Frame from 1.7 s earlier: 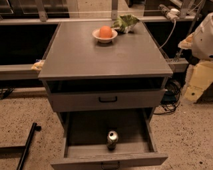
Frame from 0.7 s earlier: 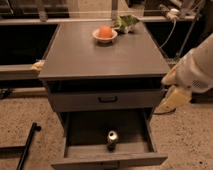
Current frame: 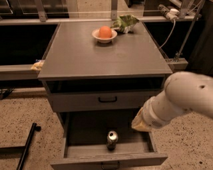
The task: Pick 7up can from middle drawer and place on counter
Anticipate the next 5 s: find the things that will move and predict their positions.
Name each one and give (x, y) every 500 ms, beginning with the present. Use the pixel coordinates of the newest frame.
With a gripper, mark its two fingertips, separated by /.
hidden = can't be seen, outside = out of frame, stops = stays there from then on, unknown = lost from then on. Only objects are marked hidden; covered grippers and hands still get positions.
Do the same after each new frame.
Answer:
robot gripper with yellow fingers: (132, 127)/(132, 123) (124, 131)/(124, 127) (121, 133)/(122, 129) (120, 133)/(121, 129) (117, 132)/(118, 128) (111, 137)/(114, 124) (109, 142)/(113, 120) (108, 145)/(113, 118) (108, 146)/(112, 120) (108, 149)/(112, 124) (108, 147)/(110, 130)

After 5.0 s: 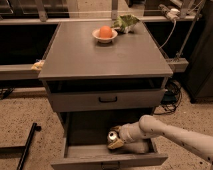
silver 7up can: (112, 140) (114, 138) (119, 134) (126, 127) (133, 119) (135, 106) (136, 92) (136, 81) (134, 73) (132, 66) (125, 57)
robot gripper with yellow fingers: (108, 147)/(110, 130) (109, 143)/(111, 128) (114, 138)/(116, 124) (121, 131)/(123, 117) (126, 123)/(128, 107) (127, 110)/(129, 93) (127, 97)/(130, 79) (127, 85)/(131, 67) (125, 77)/(129, 60) (123, 70)/(127, 52) (117, 60)/(121, 44)

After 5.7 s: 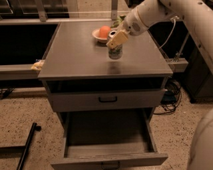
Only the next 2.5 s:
silver 7up can: (115, 45) (116, 48) (116, 51) stops
robot gripper with yellow fingers: (107, 45)/(111, 33) (108, 47)/(112, 35) (109, 49)/(113, 38) (109, 49)/(113, 38) (109, 50)/(113, 38) (108, 54)/(113, 32)

